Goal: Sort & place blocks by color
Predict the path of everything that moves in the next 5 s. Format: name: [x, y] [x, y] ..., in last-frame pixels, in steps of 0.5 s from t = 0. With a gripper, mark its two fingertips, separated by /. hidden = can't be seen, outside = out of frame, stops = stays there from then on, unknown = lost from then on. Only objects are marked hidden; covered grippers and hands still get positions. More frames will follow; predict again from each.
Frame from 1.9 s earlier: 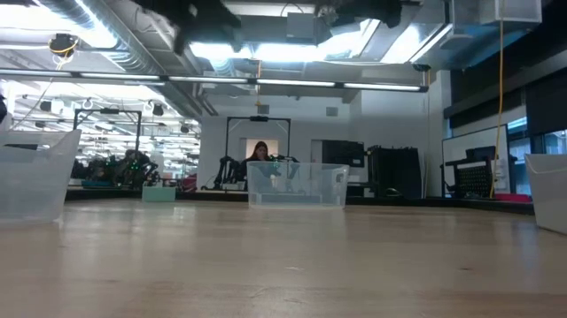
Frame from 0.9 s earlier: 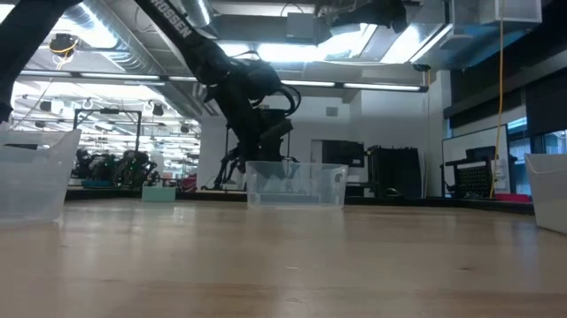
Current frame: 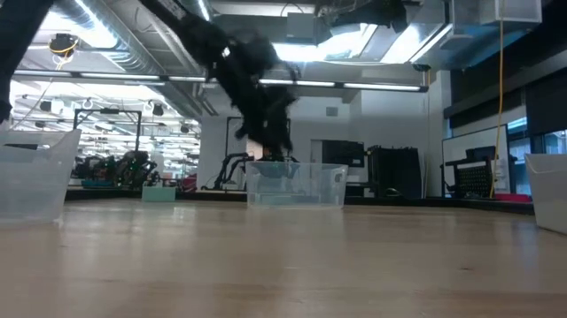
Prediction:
green block: [159, 193] [159, 193] [159, 193] [159, 193] [159, 193] [159, 193] [159, 193] [159, 193] [174, 162] [211, 82] hidden
robot's left gripper: [281, 155]/[290, 151] [273, 23]/[278, 8] outside outside [203, 66]/[212, 59] [165, 156]/[176, 155] [156, 185]/[167, 186] [151, 199]/[162, 201] [149, 199]/[154, 200] [211, 118]/[215, 113] outside
robot's right gripper: outside/[340, 22] outside/[338, 22] outside outside outside outside outside outside outside outside/[329, 0] outside

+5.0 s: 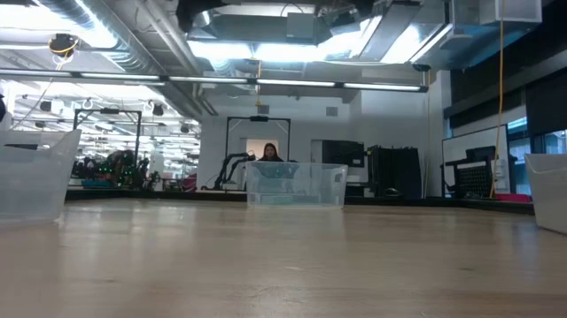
robot's left gripper: outside outside outside outside outside outside outside [281, 2]/outside outside outside outside

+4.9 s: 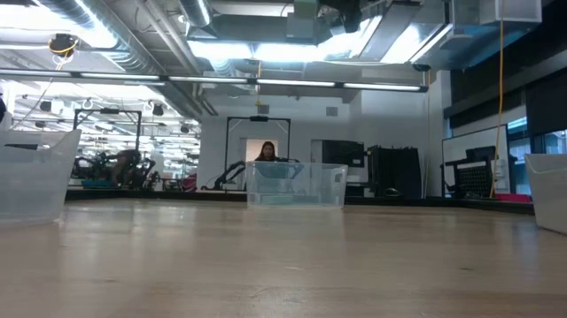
green block: [306, 11] [307, 14] [307, 30] [297, 140] [295, 157] [294, 174] [292, 187] stops
robot's right gripper: outside outside [300, 13]/[303, 25] [285, 129]/[293, 133] [289, 171]/[300, 175] [287, 152]/[300, 157] [294, 88]/[306, 104] outside outside stops

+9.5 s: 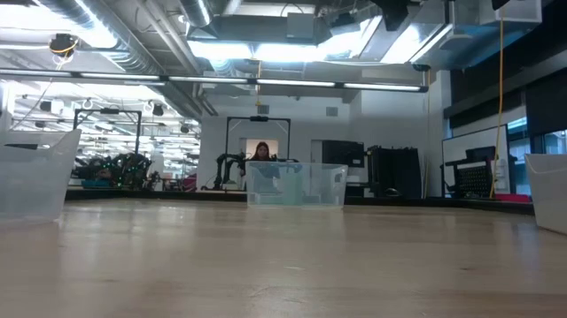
robot's right gripper: outside outside outside outside/[334, 3] outside/[299, 17] outside/[299, 5] outside/[299, 1] outside/[300, 2] outside/[300, 7] outside outside

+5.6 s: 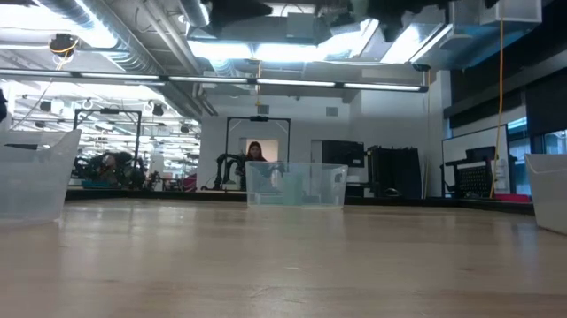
green block: [359, 8] [372, 8] [384, 8] [353, 88] [322, 168] [316, 179] [317, 177] [316, 187] stops
robot's left gripper: [274, 11]/outside [251, 8]/outside [251, 5]/outside outside outside outside outside outside stops
robot's right gripper: outside/[346, 8] outside/[373, 12] outside/[373, 12] [313, 93]/[318, 102] [311, 173]/[320, 177] [311, 175]/[320, 178] [305, 160]/[327, 169] [332, 79]/[343, 97] outside outside outside

